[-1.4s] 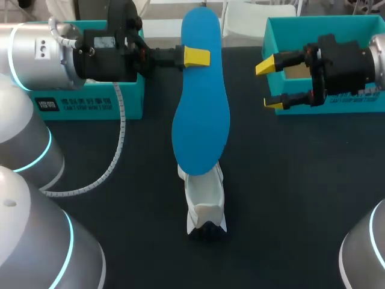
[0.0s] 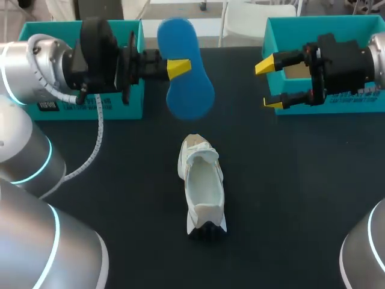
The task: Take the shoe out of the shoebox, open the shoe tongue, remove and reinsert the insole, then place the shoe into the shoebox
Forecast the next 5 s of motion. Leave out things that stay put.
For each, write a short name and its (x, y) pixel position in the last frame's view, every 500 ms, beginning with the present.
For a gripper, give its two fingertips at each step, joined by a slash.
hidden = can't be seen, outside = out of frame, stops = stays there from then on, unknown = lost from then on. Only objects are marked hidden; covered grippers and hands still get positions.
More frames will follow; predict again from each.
black and blue insole: (185, 70) (187, 68) (188, 66) (190, 63) (188, 61) (188, 81) (203, 105) (229, 101) (235, 102) (230, 100) (232, 105)
robot's left gripper: (190, 64)/(190, 66) (189, 63)/(189, 66) (186, 65)/(186, 67) (193, 65)/(193, 67) (193, 68)/(193, 70) (192, 97)/(192, 99) (208, 121)/(209, 122) (235, 116)/(235, 118) (241, 116)/(241, 117) (235, 116)/(235, 118) (232, 116)/(231, 125)
robot's right gripper: (255, 76)/(263, 103) (255, 76)/(263, 103) (255, 76)/(263, 103) (255, 76)/(263, 103) (255, 76)/(263, 103) (255, 75)/(263, 103) (239, 76)/(243, 102) (230, 85)/(232, 98) (230, 88)/(231, 98) (232, 95)/(232, 96) (232, 97)/(232, 98)

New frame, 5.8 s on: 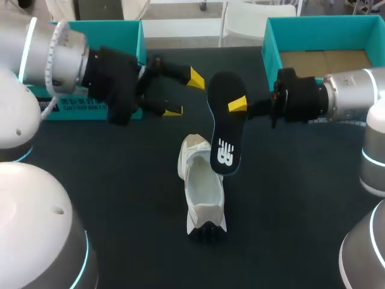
black and blue insole: (227, 122) (222, 123) (219, 122) (217, 122) stops
robot's left gripper: (202, 88)/(182, 112) (206, 87)/(179, 110) (221, 82)/(187, 103) (232, 86)/(192, 97) (236, 90)/(195, 95) (238, 89)/(197, 94) (238, 89)/(197, 95) (238, 89)/(197, 95) (241, 87)/(200, 95) (229, 81)/(191, 97) (220, 76)/(187, 101)
robot's right gripper: (228, 112)/(228, 113) (223, 113)/(223, 114) (219, 112)/(220, 113) stops

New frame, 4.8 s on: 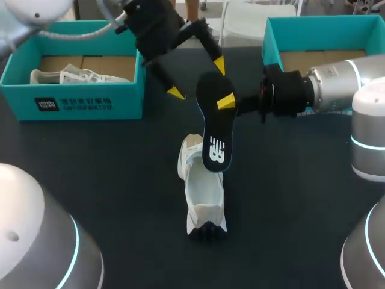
black and blue insole: (217, 120) (217, 120) (217, 120) (217, 120) (217, 120) (217, 120) (204, 124) (199, 125) (193, 122) (184, 117) (174, 112)
robot's left gripper: (222, 77)/(187, 98) (218, 77)/(187, 103) (198, 71)/(176, 102) (179, 84)/(167, 116) (182, 90)/(178, 121) (184, 90)/(182, 121) (194, 86)/(194, 115) (201, 100)/(201, 111) (206, 106)/(206, 109) (203, 103)/(203, 105) (187, 97)/(187, 100)
robot's right gripper: (217, 110)/(218, 111) (218, 110)/(218, 111) (218, 110)/(218, 111) (218, 110)/(218, 111) (218, 110)/(218, 111) (217, 110)/(218, 111) (203, 115)/(203, 117) (201, 115)/(201, 117) (201, 115)/(201, 116) (205, 113)/(205, 122) (221, 106)/(226, 119)

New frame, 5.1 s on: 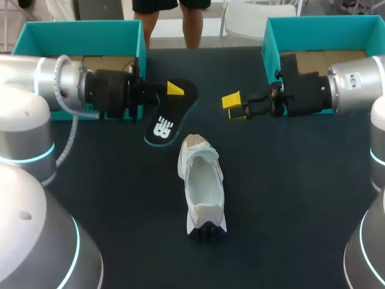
black and blue insole: (172, 111) (169, 109) (170, 110) (162, 114) (148, 120) (146, 131) (146, 155) (156, 180) (173, 194) (184, 195) (188, 194)
robot's left gripper: (183, 97)/(183, 99) (181, 95)/(181, 98) (181, 95)/(181, 98) (179, 100)/(179, 103) (168, 112)/(168, 115) (169, 113)/(169, 116) (171, 147)/(170, 150) (175, 175)/(175, 178) (190, 186)/(190, 188) (200, 185)/(200, 188) (200, 185)/(200, 188)
robot's right gripper: (222, 108)/(228, 116) (224, 108)/(232, 112) (224, 121)/(237, 108) (226, 139)/(241, 113) (220, 148)/(237, 121) (218, 150)/(235, 123) (229, 172)/(235, 138) (237, 173)/(238, 138) (245, 197)/(242, 161) (240, 198)/(237, 163) (240, 199)/(235, 166)

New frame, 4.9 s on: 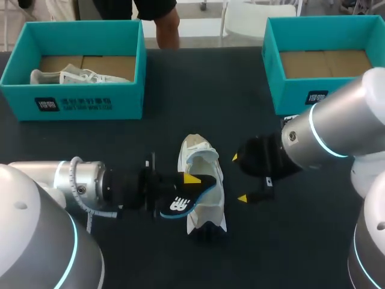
black and blue insole: (188, 194) (189, 195) (196, 199) (199, 195) (199, 192) (201, 194) (202, 197) (203, 192) (204, 185) (204, 180) (204, 179)
robot's left gripper: (200, 185)/(200, 188) (201, 187)/(201, 190) (207, 195)/(207, 197) (206, 188)/(206, 190) (205, 186)/(205, 189) (208, 177)/(208, 193) (207, 177)/(206, 194) (201, 190)/(201, 193) (202, 188)/(202, 190) (204, 180)/(204, 191) (203, 184)/(202, 195)

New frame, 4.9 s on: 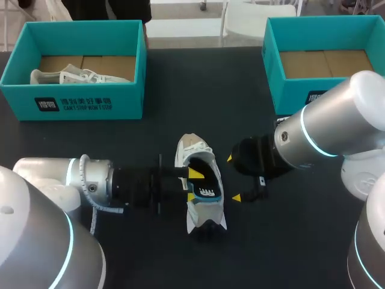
robot's left gripper: (203, 180)/(203, 194) (202, 192)/(202, 193) (206, 185)/(206, 191) (205, 190)/(205, 195) (207, 188)/(206, 190) (204, 183)/(203, 196) (205, 197)/(205, 199) (202, 174)/(200, 197) (197, 155)/(189, 192) (201, 141)/(181, 173) (205, 142)/(177, 167)
robot's right gripper: (236, 199)/(231, 166) (236, 199)/(231, 166) (236, 199)/(231, 166) (236, 199)/(231, 166) (236, 199)/(231, 166) (236, 199)/(231, 166) (236, 199)/(231, 166) (236, 199)/(231, 166) (236, 199)/(231, 166) (235, 199)/(231, 166) (255, 186)/(249, 154)

